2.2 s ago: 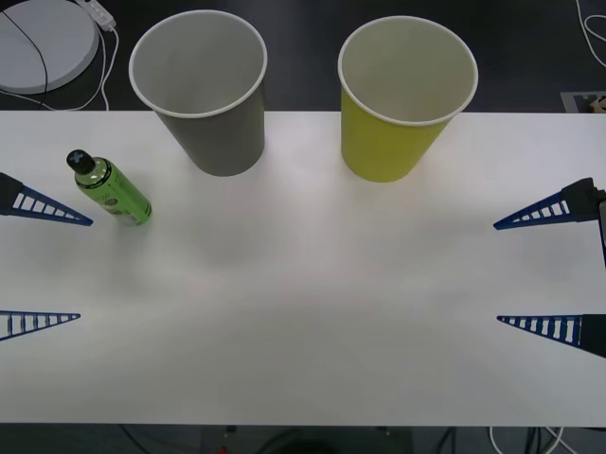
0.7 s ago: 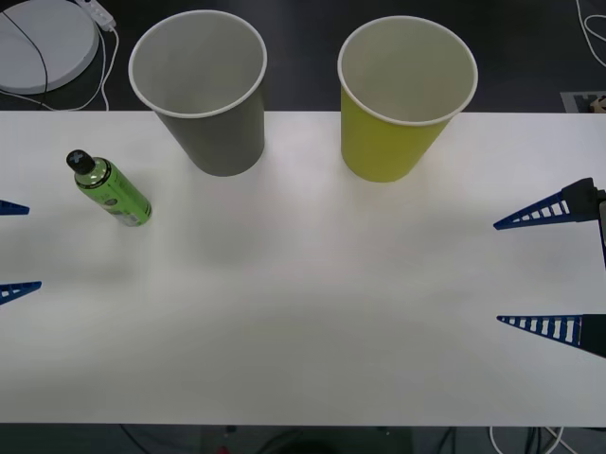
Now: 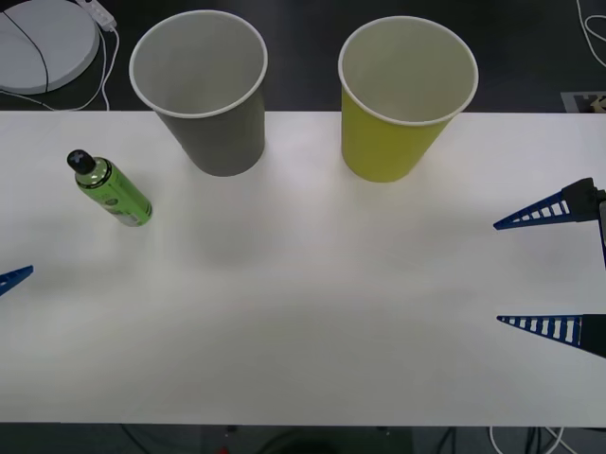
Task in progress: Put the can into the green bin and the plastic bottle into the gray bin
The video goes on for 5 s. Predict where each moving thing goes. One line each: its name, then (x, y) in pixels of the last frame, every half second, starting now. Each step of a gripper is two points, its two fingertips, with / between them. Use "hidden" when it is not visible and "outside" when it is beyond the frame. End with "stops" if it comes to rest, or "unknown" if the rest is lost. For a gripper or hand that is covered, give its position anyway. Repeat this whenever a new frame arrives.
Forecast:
robot's left gripper: (31, 269)/outside (28, 268)/outside (49, 260)/outside (74, 248)/(23, 212) (88, 232)/(35, 201) (103, 219)/(49, 190) (117, 206)/(63, 178) (131, 199)/(78, 174) (140, 188)/(87, 166) (148, 185)/(97, 163) (152, 185)/(101, 163)

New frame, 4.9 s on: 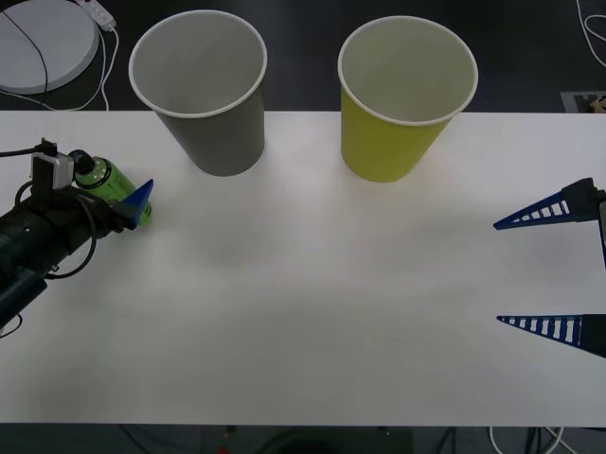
green plastic bottle with black cap: (111, 189) (113, 189) (115, 189) (112, 186) (98, 183) (83, 185) (64, 186) (27, 176) (13, 148) (4, 123) (1, 88)
robot's left gripper: (152, 185)/(101, 163) (139, 179)/(113, 168) (134, 177)/(119, 171) (133, 173)/(119, 167) (122, 170)/(108, 162) (121, 177)/(109, 169) (92, 176)/(82, 166) (59, 168)/(49, 158) (43, 132)/(32, 121) (32, 120)/(21, 108) (14, 102)/(2, 89)

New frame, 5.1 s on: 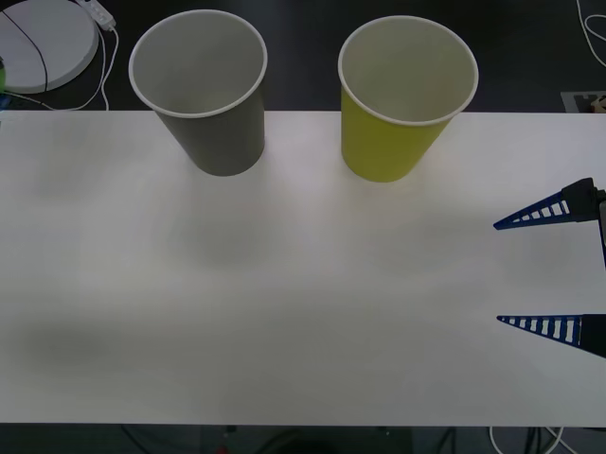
green plastic bottle with black cap: (1, 83) (3, 48) (24, 43) (52, 34) (85, 17) (117, 10) (158, 13) (180, 16) (179, 17) (200, 66) (217, 95)
robot's left gripper: (10, 98)/outside (10, 64)/outside (46, 34)/(34, 22) (99, 21)/(87, 7) outside outside outside outside outside outside outside

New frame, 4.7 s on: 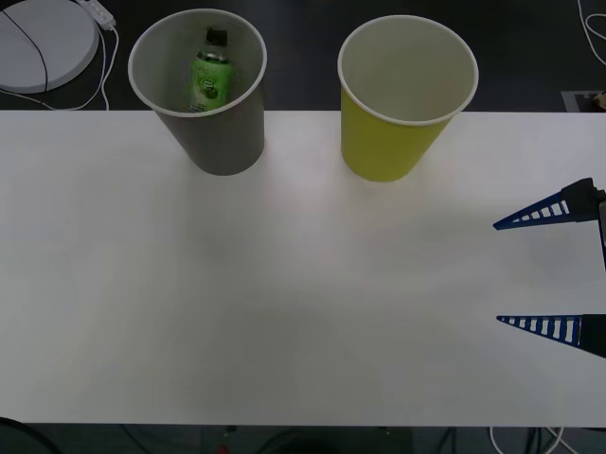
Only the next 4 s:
green plastic bottle with black cap: (210, 88) (220, 97) stops
robot's left gripper: outside outside (210, 17)/outside (171, 58)/(126, 18) (138, 102)/(102, 58) (125, 158)/(95, 105) (115, 209)/(95, 146) (89, 254)/(81, 180) (77, 297)/(79, 218)

